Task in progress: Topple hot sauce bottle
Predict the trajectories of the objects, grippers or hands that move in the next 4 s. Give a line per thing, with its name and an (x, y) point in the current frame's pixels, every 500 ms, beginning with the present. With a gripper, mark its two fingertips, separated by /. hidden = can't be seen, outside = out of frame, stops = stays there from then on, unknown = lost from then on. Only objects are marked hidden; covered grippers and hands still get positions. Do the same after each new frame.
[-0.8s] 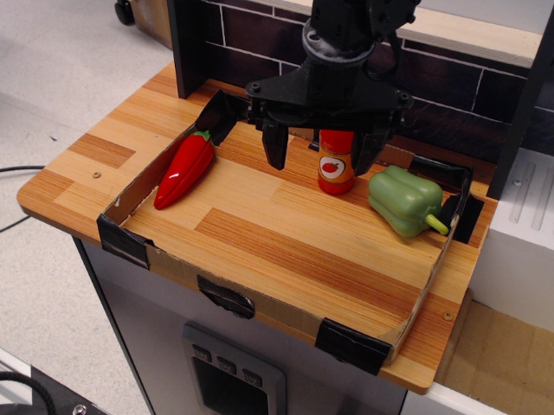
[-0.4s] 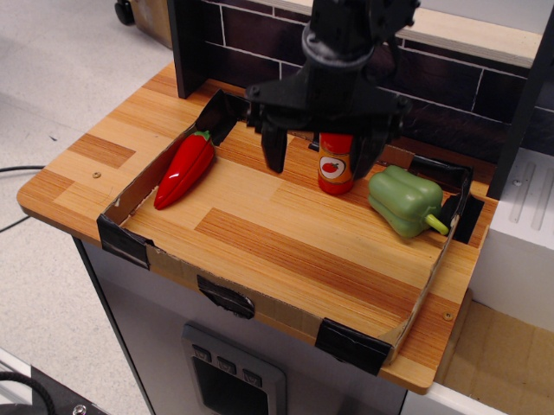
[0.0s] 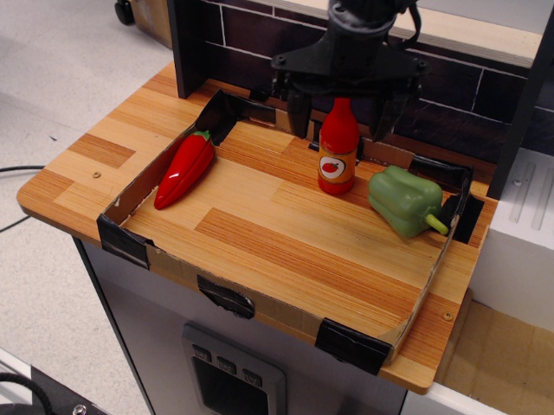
red hot sauce bottle: (338, 144) (338, 144) (341, 144) (332, 143) (327, 135) hidden hidden (328, 209) (347, 210)
black robot gripper: (299, 136)/(379, 141) (312, 112)/(387, 111) (329, 108)/(368, 107) (320, 112)/(352, 109) (308, 120)/(336, 115) (302, 159)/(329, 153) (303, 201)/(337, 196) (299, 232)/(348, 226) (287, 231)/(361, 221)

